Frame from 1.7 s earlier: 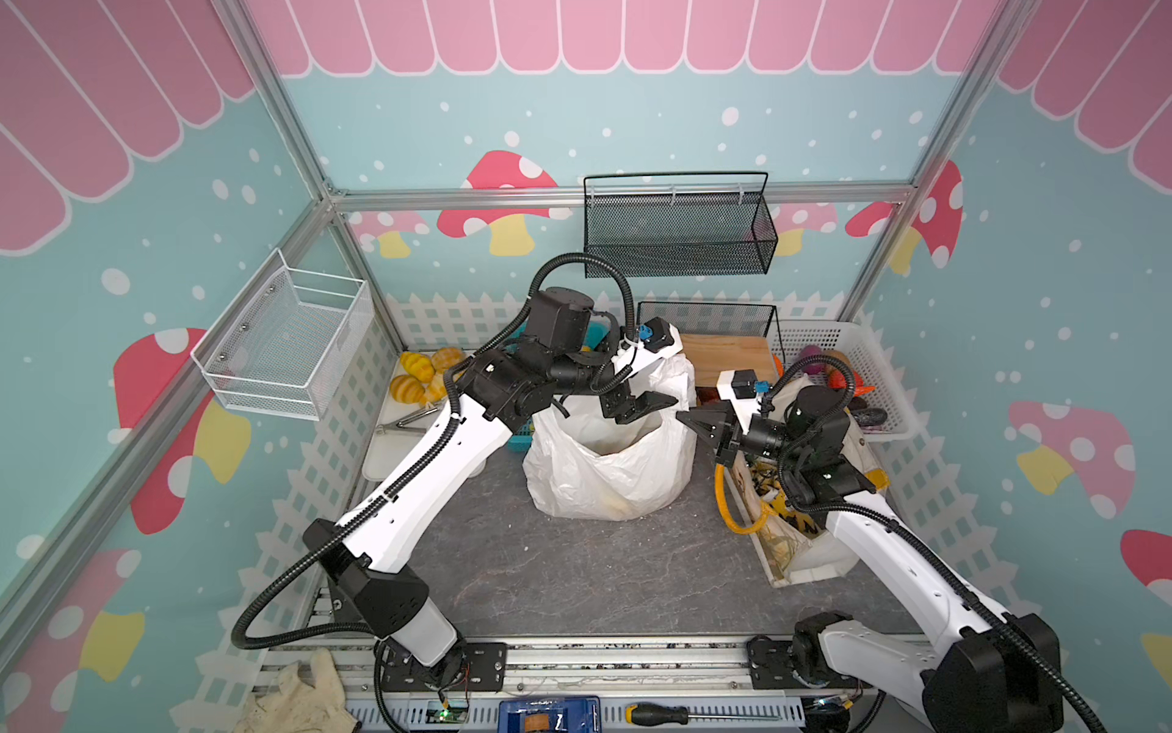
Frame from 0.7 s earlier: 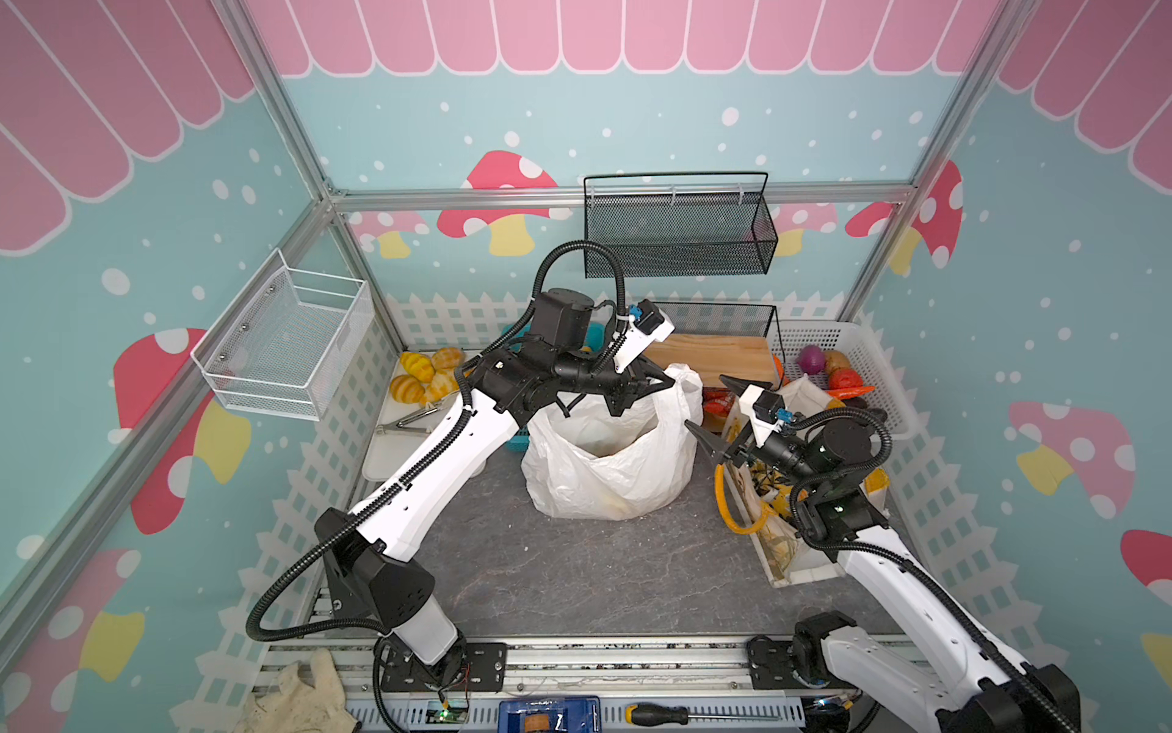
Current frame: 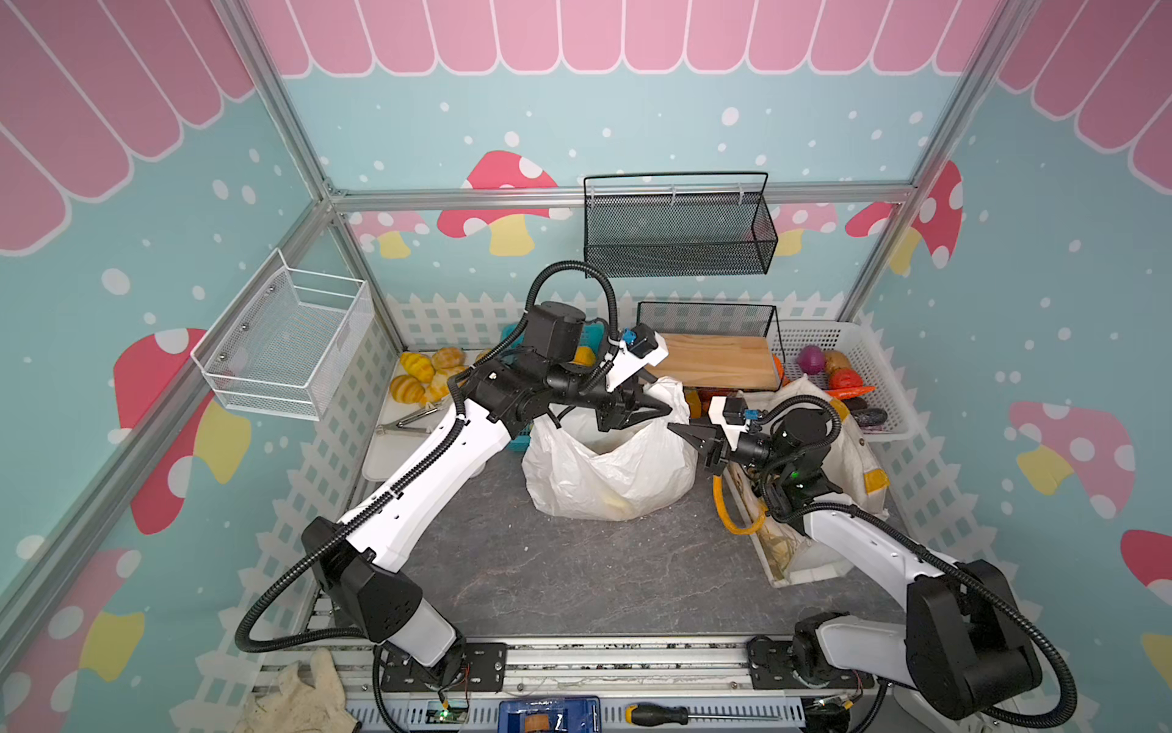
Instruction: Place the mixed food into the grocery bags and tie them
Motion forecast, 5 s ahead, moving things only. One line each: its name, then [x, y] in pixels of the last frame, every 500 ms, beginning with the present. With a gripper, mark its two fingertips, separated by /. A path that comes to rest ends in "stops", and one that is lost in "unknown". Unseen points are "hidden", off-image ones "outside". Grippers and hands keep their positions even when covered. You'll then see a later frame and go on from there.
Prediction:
robot's left gripper: [664, 389]/[669, 410] [678, 392]/[679, 394] [678, 388]/[678, 388] [673, 385]/[673, 385] [668, 392]/[668, 392] [653, 379]/[653, 379] [652, 379]/[653, 379] [653, 381]/[653, 381] [648, 377]/[659, 382] [593, 397]/[614, 433] [533, 392]/[558, 416]
robot's right gripper: [668, 424]/[669, 423] [664, 426]/[669, 410] [638, 418]/[673, 391] [643, 371]/[687, 359] [647, 389]/[671, 385] [632, 407]/[670, 377] [639, 402]/[651, 364] [635, 424]/[637, 408] [645, 403]/[645, 402] [653, 394]/[654, 394] [654, 393]/[655, 392]

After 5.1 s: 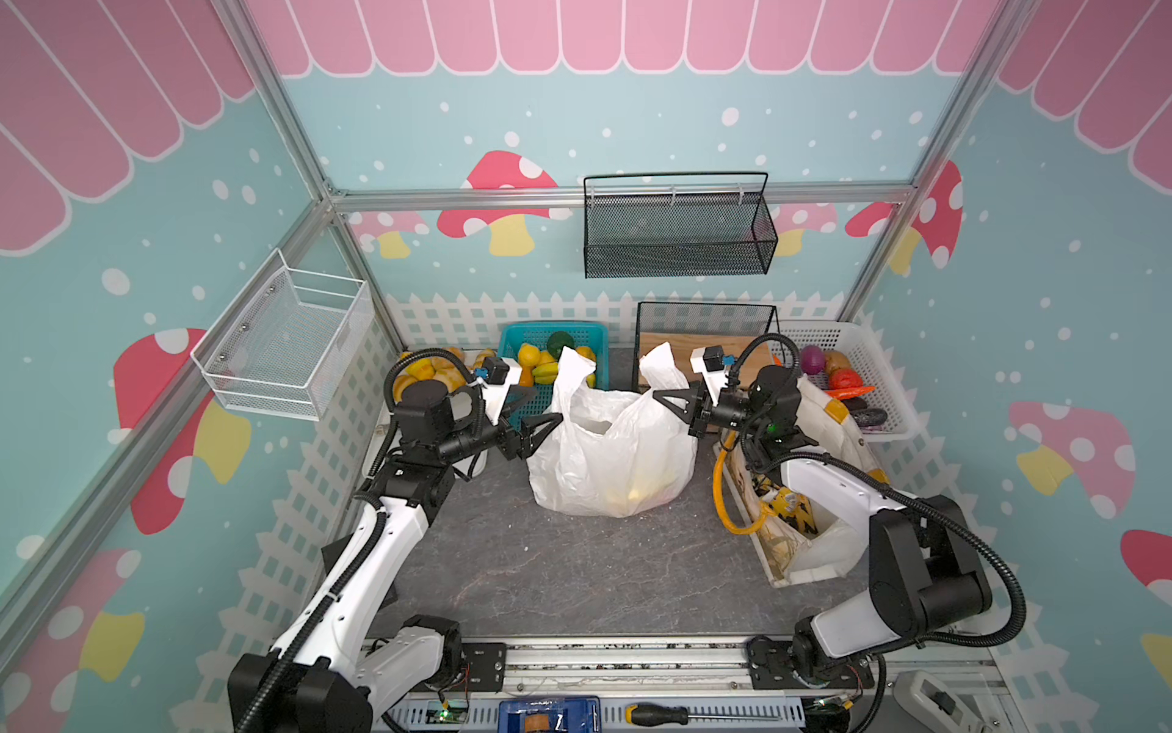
robot's left gripper: [538, 392]/[561, 416] [565, 369]/[581, 398] [589, 370]/[598, 397] [605, 394]/[605, 394] [626, 418]/[626, 418] [630, 403]/[630, 403] [628, 397]/[628, 397] [630, 391]/[630, 392] [630, 389]/[630, 390] [625, 364]/[628, 397] [670, 357]/[672, 365]

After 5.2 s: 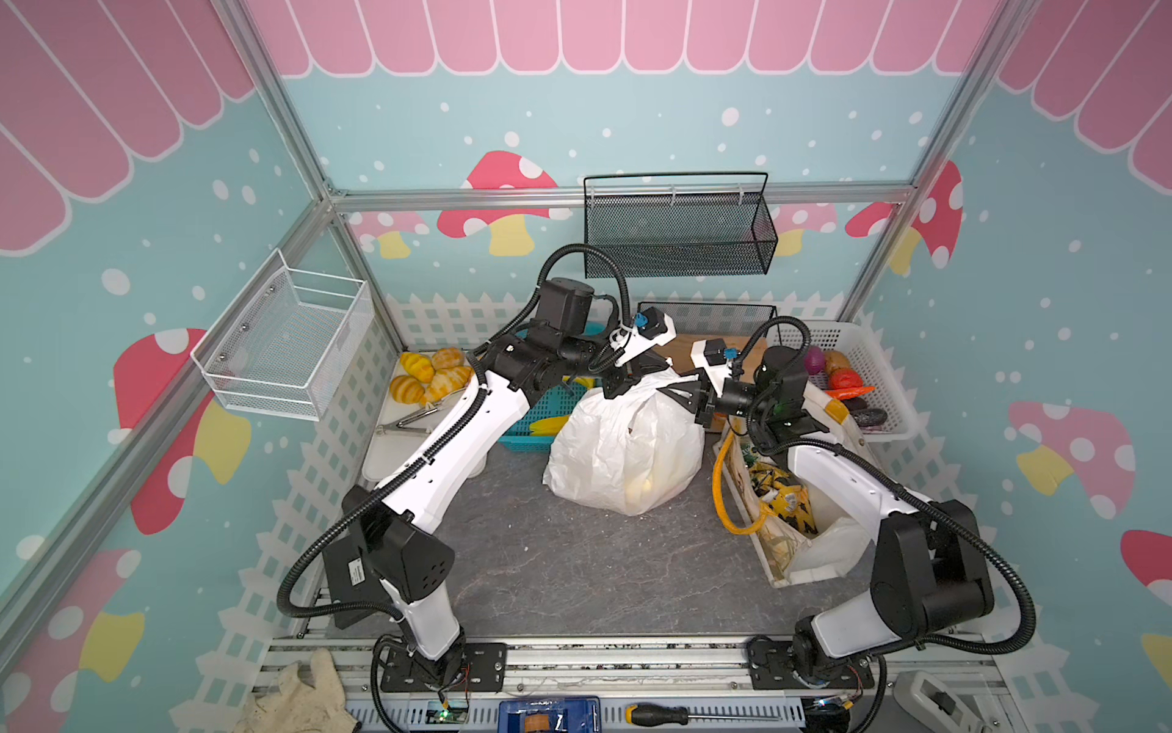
robot's left gripper: [666, 365]/[666, 365] [657, 377]/[657, 377] [652, 416]/[653, 418] [647, 416]/[647, 417] [641, 418]/[641, 418] [639, 419]/[639, 420] [633, 397]/[639, 420] [630, 371]/[639, 399] [632, 395]/[632, 396] [633, 399]/[633, 400] [620, 385]/[623, 404]
robot's right gripper: [657, 384]/[658, 381] [658, 378]/[659, 378] [658, 383]/[658, 382] [658, 397]/[661, 388] [666, 404]/[673, 382] [648, 390]/[652, 374] [650, 385]/[650, 384] [648, 387]/[648, 386] [648, 398]/[653, 376] [637, 402]/[639, 384] [633, 393]/[633, 392]

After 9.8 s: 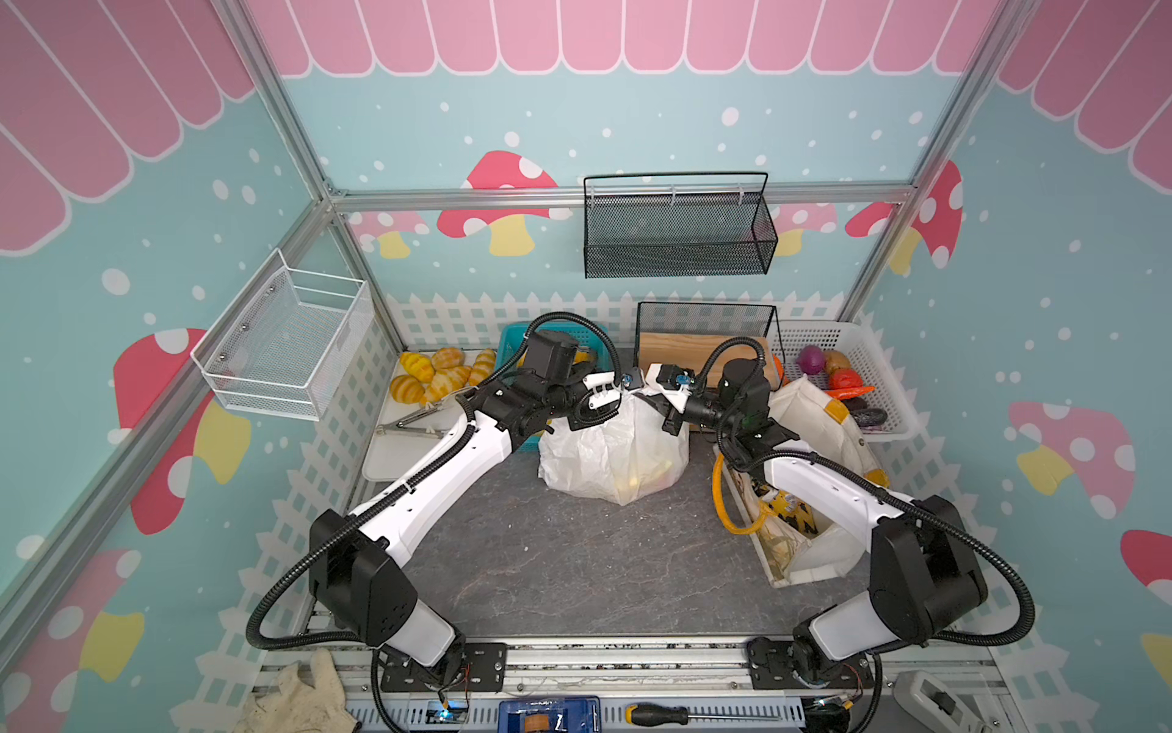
robot's left gripper: [614, 384]/[618, 401] [611, 377]/[612, 379] [617, 388]/[617, 388] [631, 403]/[635, 410] [626, 414]/[630, 419] [660, 423]/[663, 427] [650, 424]/[667, 451] [608, 401]/[631, 435] [618, 394]/[628, 418] [639, 396]/[643, 408] [639, 402]/[639, 402]
robot's right gripper: [630, 388]/[630, 387] [632, 387]/[632, 386] [634, 382]/[634, 381] [633, 386]/[634, 385] [644, 383]/[644, 382] [643, 385]/[644, 384] [651, 392]/[652, 391] stops

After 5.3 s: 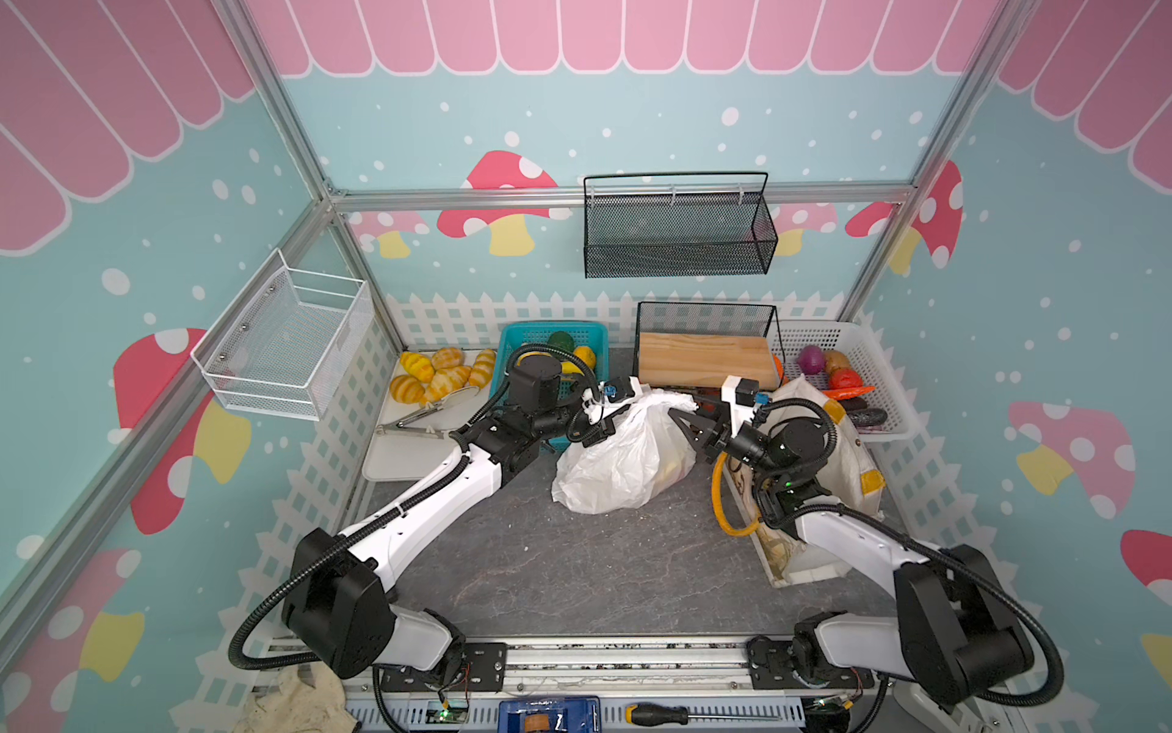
robot's left gripper: [636, 403]/[636, 403] [636, 404]/[636, 404] [637, 404]/[637, 404] [638, 405]/[638, 405] [634, 402]/[634, 402] [610, 382]/[610, 383] [558, 396]/[558, 396] [541, 406]/[541, 406] [541, 409]/[541, 409] [515, 385]/[543, 391] [509, 386]/[538, 391]
robot's right gripper: [671, 409]/[680, 395] [690, 419]/[696, 411] [679, 422]/[685, 417] [677, 406]/[685, 397] [680, 403]/[681, 402] [692, 424]/[693, 424] [694, 440]/[695, 439] [685, 455]/[685, 455] [686, 456]/[686, 456] [654, 446]/[679, 420] [605, 436]/[617, 398]

